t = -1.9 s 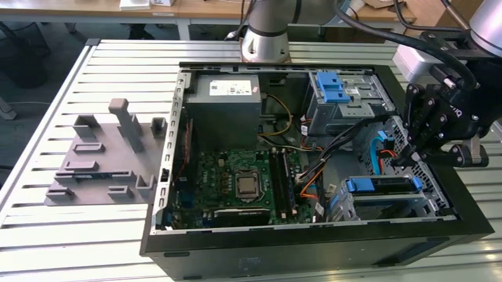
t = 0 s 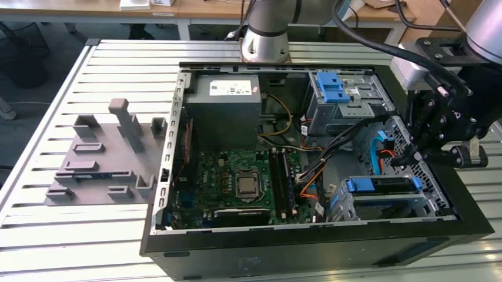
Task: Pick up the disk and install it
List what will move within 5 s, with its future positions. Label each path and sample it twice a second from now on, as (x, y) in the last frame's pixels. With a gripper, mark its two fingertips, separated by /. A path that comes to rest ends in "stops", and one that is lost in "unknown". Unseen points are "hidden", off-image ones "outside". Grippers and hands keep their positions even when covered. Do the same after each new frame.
gripper: (408, 161)/(408, 162) (408, 160)/(409, 161) (406, 158)/(406, 159) (405, 158)/(405, 159) (400, 154)/(404, 162) stops

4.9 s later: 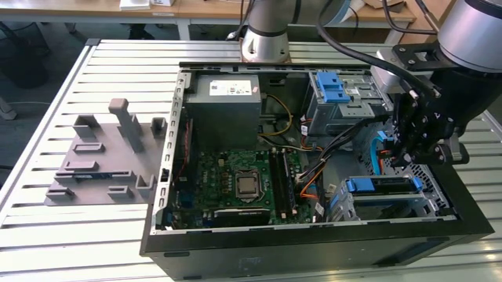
gripper: (397, 156)/(401, 164) (396, 157)/(400, 165) (396, 158)/(400, 166) (397, 160)/(399, 164) (397, 161)/(399, 164) (395, 161)/(397, 164) (393, 161)/(395, 164) (393, 162)/(395, 165) (394, 164)/(396, 168) (396, 169)/(398, 172) (399, 169)/(400, 173)

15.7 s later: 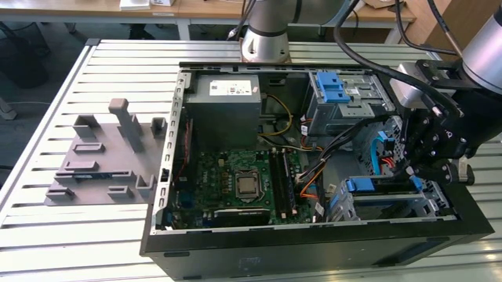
gripper: (401, 175)/(401, 175) (392, 175)/(392, 176) (389, 175)/(389, 176) (385, 176)/(386, 176) (382, 176)/(382, 176) (379, 176)/(379, 176) (376, 176)/(376, 176) stops

